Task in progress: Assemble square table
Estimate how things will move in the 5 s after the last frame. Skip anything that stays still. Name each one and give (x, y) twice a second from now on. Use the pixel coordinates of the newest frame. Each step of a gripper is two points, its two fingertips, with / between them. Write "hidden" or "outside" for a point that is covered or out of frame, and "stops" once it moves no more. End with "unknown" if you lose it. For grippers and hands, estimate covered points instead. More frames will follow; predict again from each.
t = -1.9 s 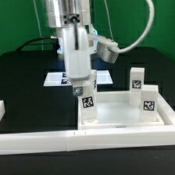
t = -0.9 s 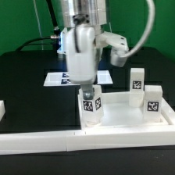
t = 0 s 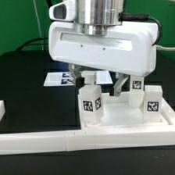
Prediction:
white table leg: (91, 105) (91, 105) (89, 104) (90, 105) (96, 105) (96, 106) (96, 106) (96, 106) (96, 106) (96, 106) (94, 106)
white square tabletop with legs: (121, 110) (120, 110) (118, 111) (118, 110) (126, 110) (126, 110) (126, 110) (126, 110) (126, 110) (126, 110) (124, 110)
gripper: (84, 87)/(112, 95) (75, 94)/(107, 98) (84, 95)/(97, 98) (87, 95)/(94, 100) (99, 96)/(97, 99) (96, 95)/(111, 102) (86, 95)/(114, 101) (83, 95)/(111, 99) (90, 96)/(102, 99) (94, 96)/(96, 100) (94, 96)/(94, 100)

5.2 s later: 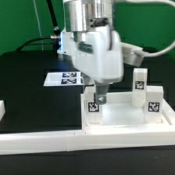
white table leg: (94, 106) (94, 106) (94, 106) (96, 106) (97, 106) (97, 106) (95, 107) (95, 107) (95, 107) (96, 107) (97, 107)
gripper: (92, 94)/(96, 101) (84, 95)/(104, 102) (86, 95)/(120, 100) (94, 97)/(109, 100) (95, 96)/(104, 100) (100, 97)/(99, 101) (91, 96)/(110, 102) (80, 98)/(114, 101) (85, 99)/(106, 101) (90, 99)/(101, 102) (94, 97)/(95, 102)

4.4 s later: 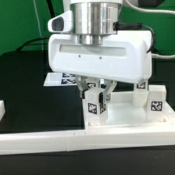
gripper: (89, 99)/(102, 102) (93, 97)/(96, 102) (98, 97)/(95, 103) (96, 96)/(106, 106) (89, 99)/(116, 106) (89, 98)/(115, 103) (96, 99)/(106, 103) (97, 97)/(101, 103) (103, 99)/(98, 105) (105, 96)/(93, 107) (118, 69)/(105, 79)

